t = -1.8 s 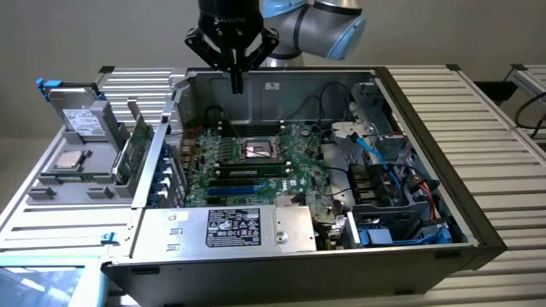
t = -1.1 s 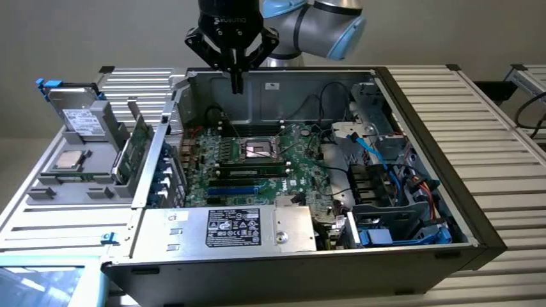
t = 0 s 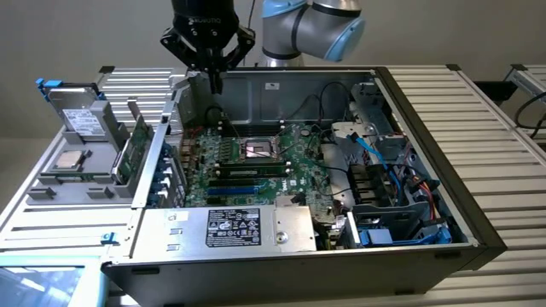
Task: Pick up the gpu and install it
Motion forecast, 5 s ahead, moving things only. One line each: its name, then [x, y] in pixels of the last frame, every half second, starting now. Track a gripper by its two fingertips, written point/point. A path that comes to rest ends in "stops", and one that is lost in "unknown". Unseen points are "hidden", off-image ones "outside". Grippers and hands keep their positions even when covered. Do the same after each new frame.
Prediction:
gripper: [220, 90]/[218, 90] [205, 90]/[204, 90] [191, 91]/[189, 91] [177, 93]/[176, 93] [163, 95]/[162, 95] [150, 98]/[149, 98] [138, 102]/[137, 102] [125, 105]/[124, 105] [113, 109]/[112, 109] [106, 113]/[105, 113] [107, 117]/[106, 117]

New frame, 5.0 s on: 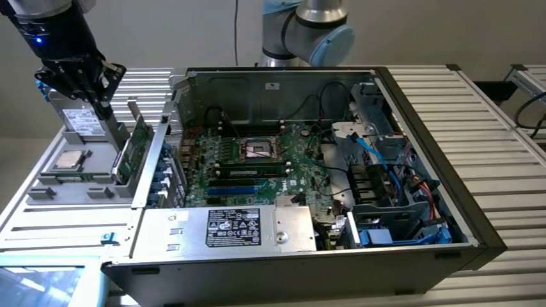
gripper: [107, 117]/[106, 117] [111, 119]/[109, 119] [114, 118]/[113, 118] [114, 118]/[113, 118] [114, 118]/[113, 118] [114, 118]/[113, 118] [118, 118]/[109, 118] [123, 118]/[104, 118] [122, 122]/[103, 122] [120, 126]/[101, 125] [121, 130]/[102, 130]

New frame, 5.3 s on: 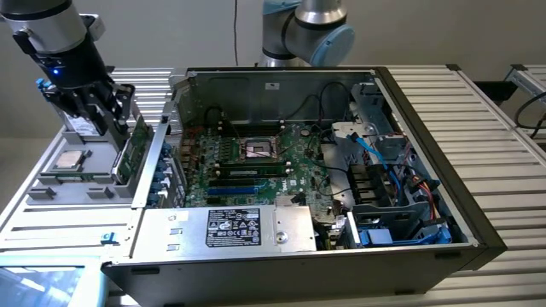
gripper: [124, 133]/[105, 132] [127, 136]/[109, 136] [129, 140]/[110, 139] [130, 143]/[112, 143] [132, 147]/[114, 146] [134, 150]/[116, 149] [136, 150]/[119, 150] [137, 152]/[120, 151] [138, 155]/[122, 154] stops

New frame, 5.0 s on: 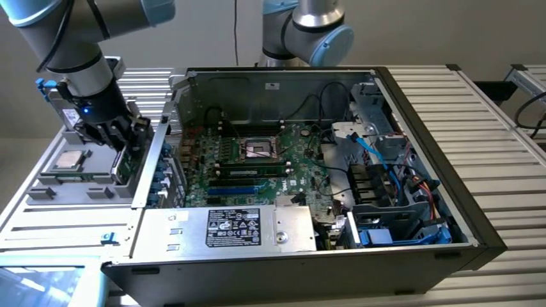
green graphics card: [133, 151] [131, 149] [128, 148] [126, 146] [121, 139] [116, 130] [110, 121] [111, 111] [112, 101] [114, 91] [116, 81]
gripper: [139, 157]/[124, 157] [136, 157]/[127, 157] [136, 157]/[127, 157] [133, 151]/[123, 151] [129, 143]/[119, 142] [125, 134]/[115, 134] [120, 125]/[110, 125] [116, 115]/[105, 115] [113, 105]/[102, 105] [115, 94]/[104, 93] [121, 82]/[109, 82]

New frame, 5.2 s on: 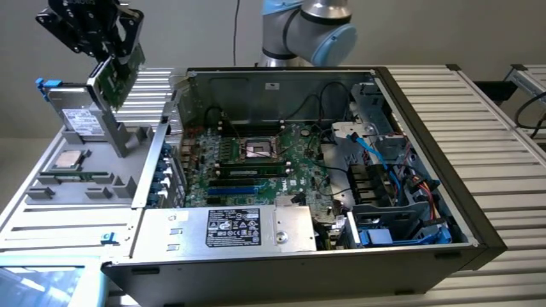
green graphics card: [117, 77] [130, 74] [142, 72] [155, 69] [170, 73] [185, 77] [200, 80] [214, 84] [229, 87] [245, 90] [259, 92]
gripper: [124, 77]/[112, 77] [135, 68]/[123, 68] [149, 66]/[137, 66] [164, 65]/[152, 65] [180, 66]/[167, 66] [195, 69]/[183, 68] [211, 74]/[199, 73] [224, 79]/[212, 79] [237, 85]/[226, 84] [252, 89]/[240, 88] [266, 91]/[254, 91]

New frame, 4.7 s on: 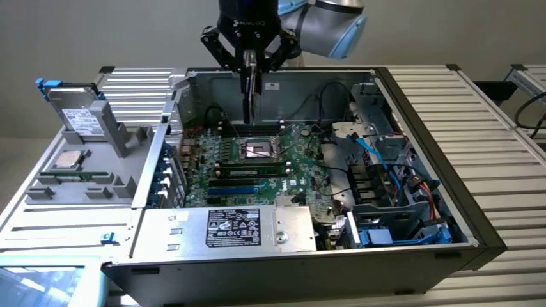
green graphics card: [251, 90] [264, 92] [275, 94] [279, 94] stops
gripper: [257, 90]/[246, 89] [271, 92]/[259, 91] [282, 93]/[270, 93] [285, 94]/[273, 94] [285, 94]/[273, 94] [284, 94]/[273, 94] stops

